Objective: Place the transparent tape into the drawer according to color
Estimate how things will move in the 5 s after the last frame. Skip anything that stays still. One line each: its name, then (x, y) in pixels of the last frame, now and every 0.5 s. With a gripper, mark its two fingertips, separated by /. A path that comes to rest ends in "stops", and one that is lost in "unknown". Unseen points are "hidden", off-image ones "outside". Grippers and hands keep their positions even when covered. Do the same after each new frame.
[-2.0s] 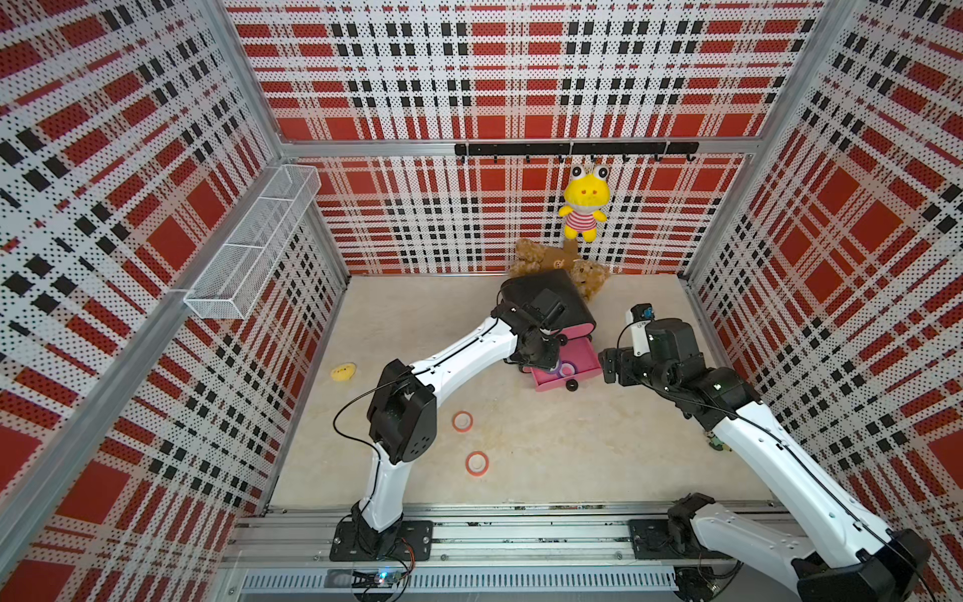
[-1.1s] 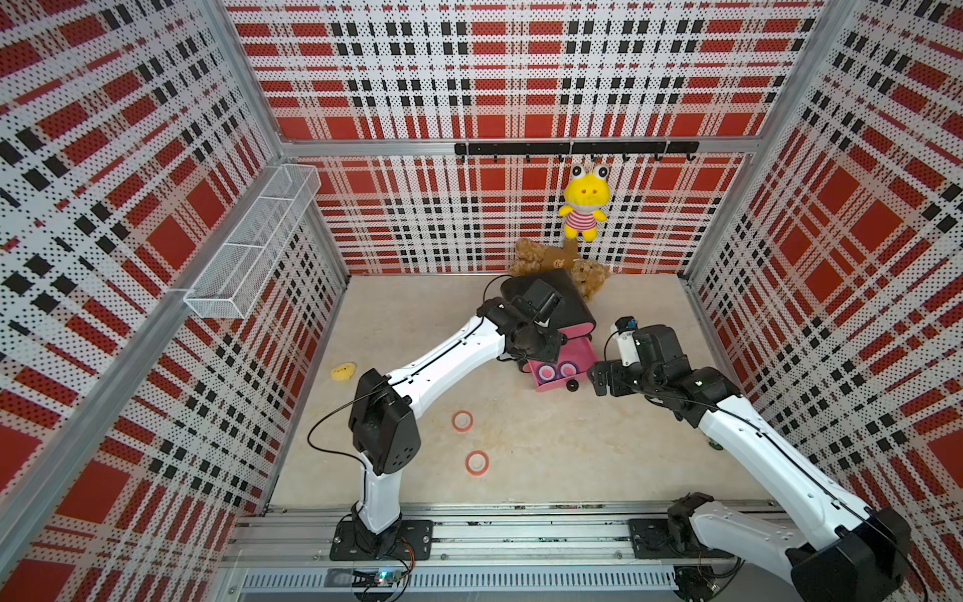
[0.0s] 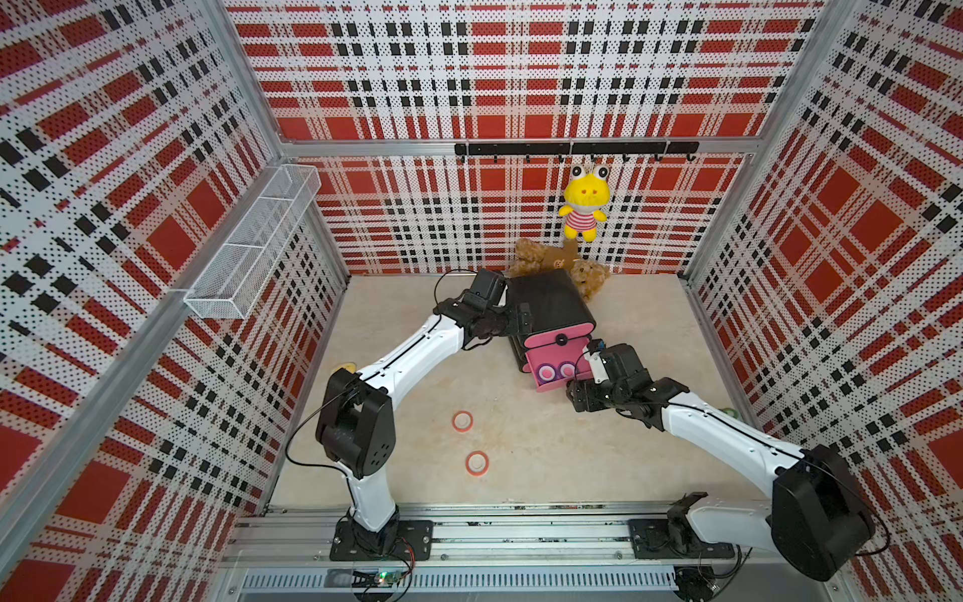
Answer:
pink drawer with black knob: (563, 363) (563, 363) (561, 359) (559, 355) (557, 349) (554, 342) (551, 335) stops
purple tape ring: (546, 373) (546, 373) (544, 369) (543, 364) (541, 359) (539, 352) hidden hidden hidden hidden hidden
robot's right gripper: (567, 393)/(594, 389) (566, 387)/(584, 385) (564, 384)/(577, 382) (561, 377)/(577, 376) (557, 365)/(571, 364) (551, 360)/(566, 358) (548, 354)/(563, 352) (545, 355)/(562, 352) (547, 351)/(573, 347) (553, 380)/(586, 376) (554, 380)/(578, 377)

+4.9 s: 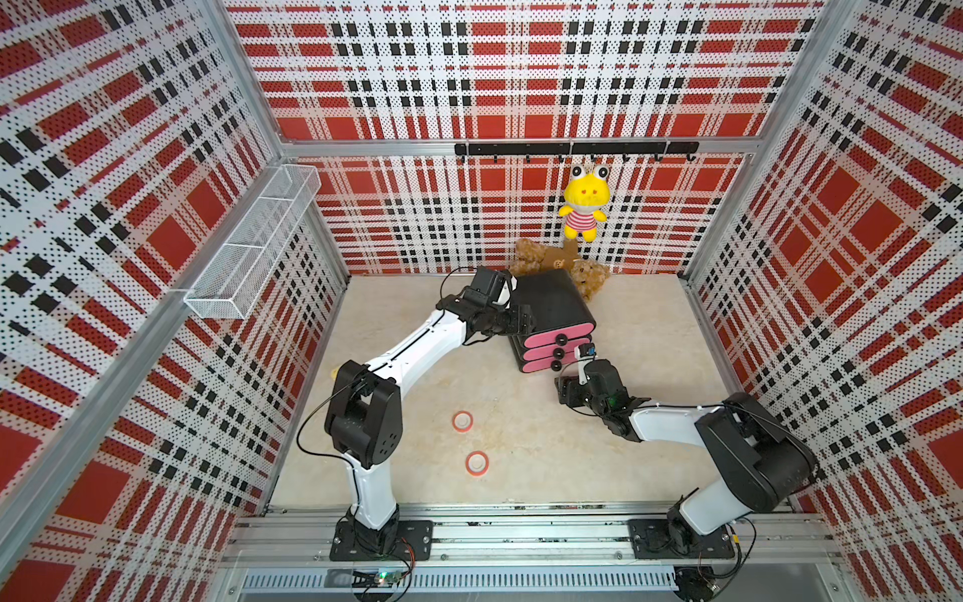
pink drawer with black knob: (549, 346) (549, 346) (549, 346) (549, 346) (551, 351) (556, 363) (559, 370) stops
robot's left gripper: (511, 325)/(536, 324) (511, 325)/(537, 324) (511, 325)/(536, 324) (511, 324)/(536, 324) (511, 324)/(536, 324) (511, 325)/(536, 325) (510, 325)/(536, 325) (506, 325)/(536, 325) (487, 332)/(523, 329) (462, 417)/(498, 411) (464, 421)/(494, 419)
robot's right gripper: (556, 380)/(579, 378) (551, 371)/(574, 370) (547, 365)/(569, 364) (550, 367)/(565, 365) (553, 369)/(564, 368) (559, 385)/(571, 383) (562, 398)/(576, 395) (560, 392)/(591, 387) (558, 392)/(593, 384) (566, 390)/(599, 383) (571, 394)/(603, 387)

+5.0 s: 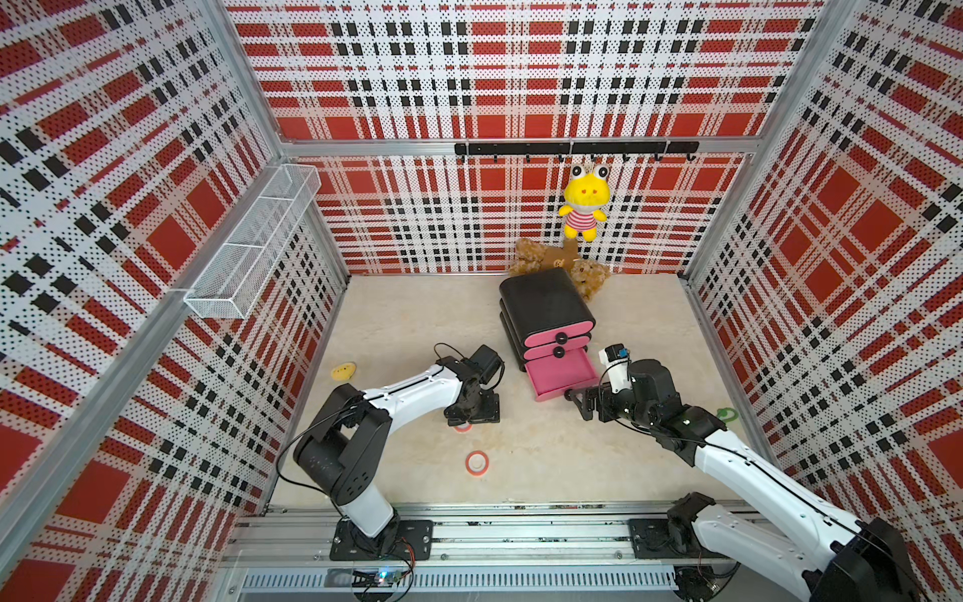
red tape ring: (462, 421) (462, 421) (462, 421) (464, 421) (468, 419) (487, 409) hidden hidden hidden hidden hidden
robot's left gripper: (464, 421)/(494, 419) (466, 417)/(492, 417) (464, 420)/(489, 421) (472, 423)/(479, 423) (472, 422)/(479, 423) (486, 409)/(494, 410) (528, 396)/(535, 397) (554, 378)/(561, 379) (555, 373)/(567, 374) (549, 375)/(573, 380) (525, 398)/(565, 406)
robot's right gripper: (571, 394)/(603, 387) (574, 393)/(606, 386) (575, 392)/(608, 386) (577, 392)/(610, 387) (580, 393)/(612, 387) (583, 393)/(616, 389) (592, 389)/(627, 387) stops

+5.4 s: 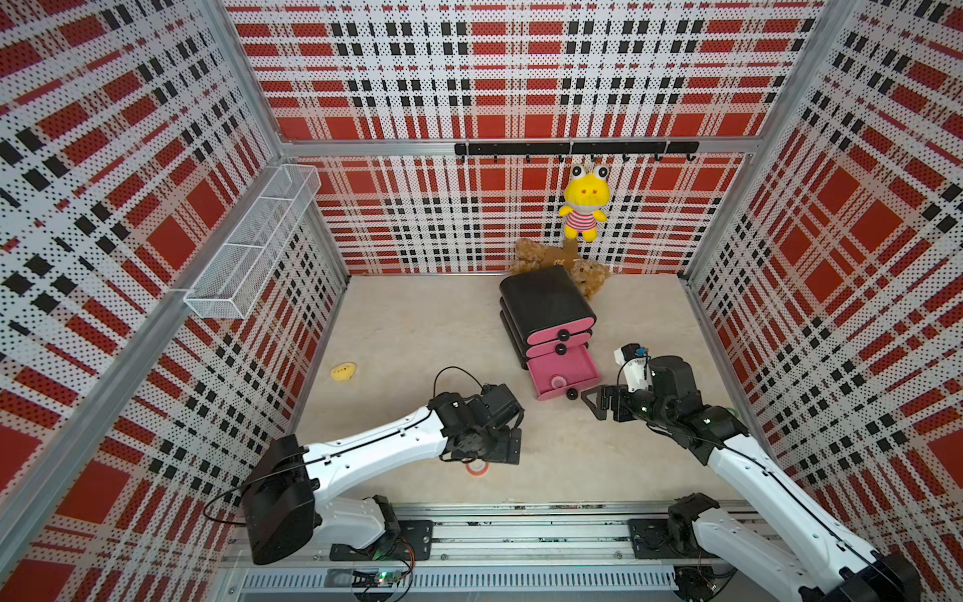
robot's left gripper: (475, 449)/(516, 452) (479, 465)/(509, 467) (477, 463)/(502, 466) (483, 466)/(497, 468) (492, 462)/(496, 463) (527, 421)/(529, 422) (479, 447)/(497, 451) (481, 449)/(498, 454) (482, 451)/(499, 455) stops

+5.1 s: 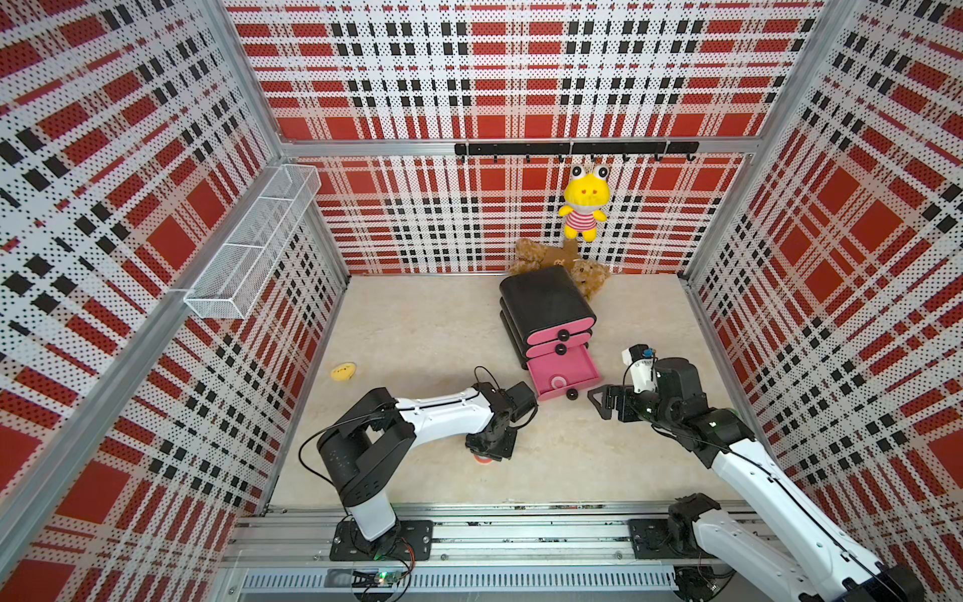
red tape ring: (483, 450) (489, 444) (516, 418) (536, 399) hidden hidden hidden (552, 382) stops
robot's left gripper: (489, 453)/(496, 455) (492, 447)/(499, 449) (525, 417)/(532, 419) (548, 392)/(555, 394) (552, 377)/(560, 378) (550, 377)/(564, 380) (553, 377)/(571, 382) (531, 350)/(564, 355) (514, 306)/(551, 303) (515, 302)/(548, 299) (514, 308)/(545, 307)
robot's right gripper: (589, 394)/(621, 393) (589, 394)/(621, 393) (590, 393)/(622, 393) (592, 392)/(624, 392) (595, 391)/(627, 391) (595, 390)/(628, 391) (595, 391)/(627, 391) (592, 391)/(625, 395) (586, 389)/(618, 393) (579, 392)/(611, 394) (572, 397)/(594, 396)

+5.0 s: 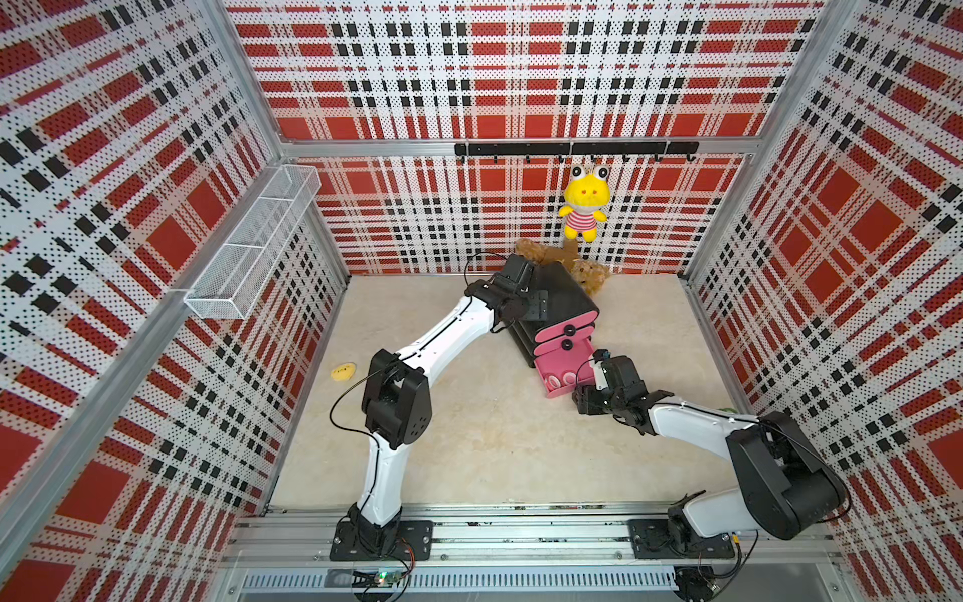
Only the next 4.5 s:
pink drawer with black knob: (570, 369) (569, 365) (566, 359) (563, 355) (562, 352) (560, 349) (557, 346) (553, 341) stops
red tape ring: (570, 378) (570, 373) (569, 366) (567, 361) (567, 358) (565, 355) (563, 354) hidden hidden hidden
red tape ring: (552, 382) (553, 377) (552, 371) (550, 366) (549, 364) (546, 362) (545, 360) hidden hidden hidden
robot's right gripper: (572, 397)/(594, 396) (571, 389)/(586, 388) (566, 373)/(581, 371) (563, 372)/(581, 370) (563, 380)/(581, 377) (558, 369)/(575, 367) (555, 367)/(574, 364) (550, 358)/(576, 355) (547, 354)/(573, 352) (549, 361)/(581, 357)

